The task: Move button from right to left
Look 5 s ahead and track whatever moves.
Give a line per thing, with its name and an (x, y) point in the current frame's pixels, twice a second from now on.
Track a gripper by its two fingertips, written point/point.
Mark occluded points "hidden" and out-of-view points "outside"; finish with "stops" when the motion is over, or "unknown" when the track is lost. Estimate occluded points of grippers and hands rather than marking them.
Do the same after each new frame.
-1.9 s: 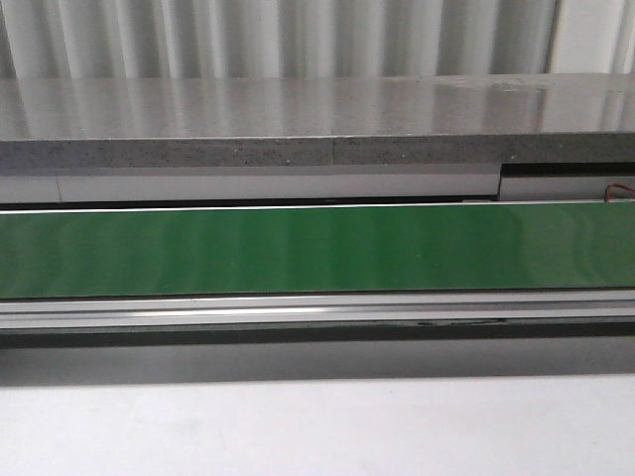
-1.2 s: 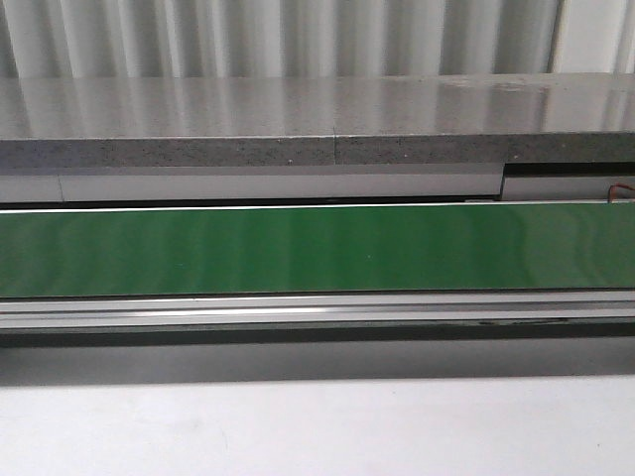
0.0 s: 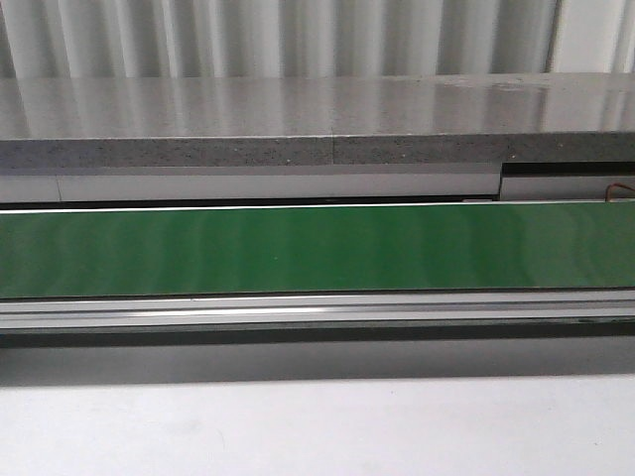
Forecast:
yellow-capped push button: hidden hidden hidden hidden hidden hidden hidden hidden (632, 209) (615, 217) (578, 217)

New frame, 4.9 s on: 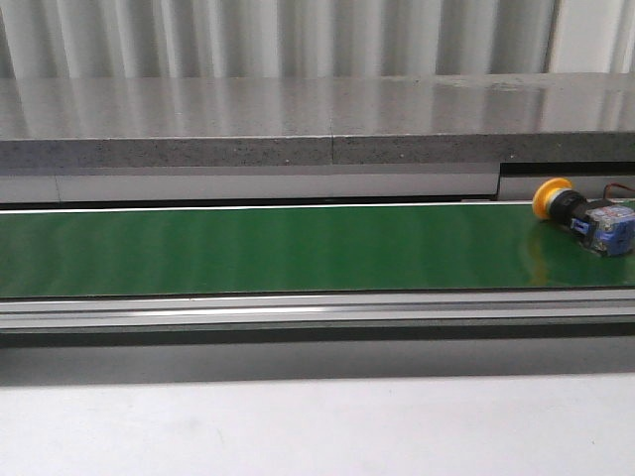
yellow-capped push button: (584, 217) (552, 218) (519, 219) (484, 220) (449, 220) (411, 221) (376, 221) (341, 222) (308, 222) (273, 223) (237, 223)
robot's left gripper: outside outside outside outside outside outside outside outside outside (39, 185)/(121, 165) (132, 201)/(207, 186)

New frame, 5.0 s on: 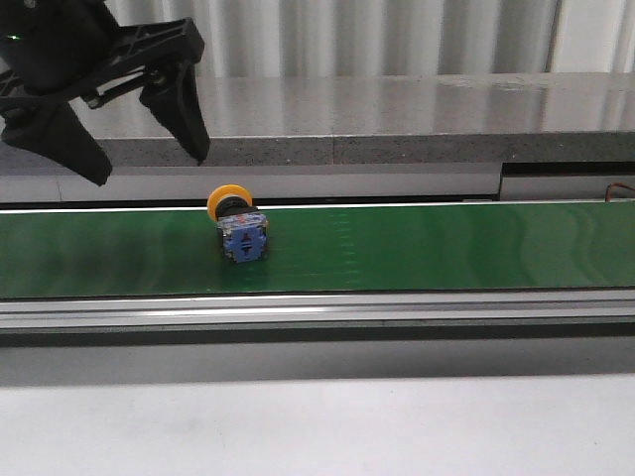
yellow-capped push button: (237, 223) (202, 224) (165, 225) (51, 136) hidden hidden hidden hidden hidden hidden hidden
robot's left gripper: (132, 201)/(207, 186) (156, 246)/(229, 235) (161, 274)/(216, 270) (98, 192)/(140, 192) outside outside outside outside outside outside outside

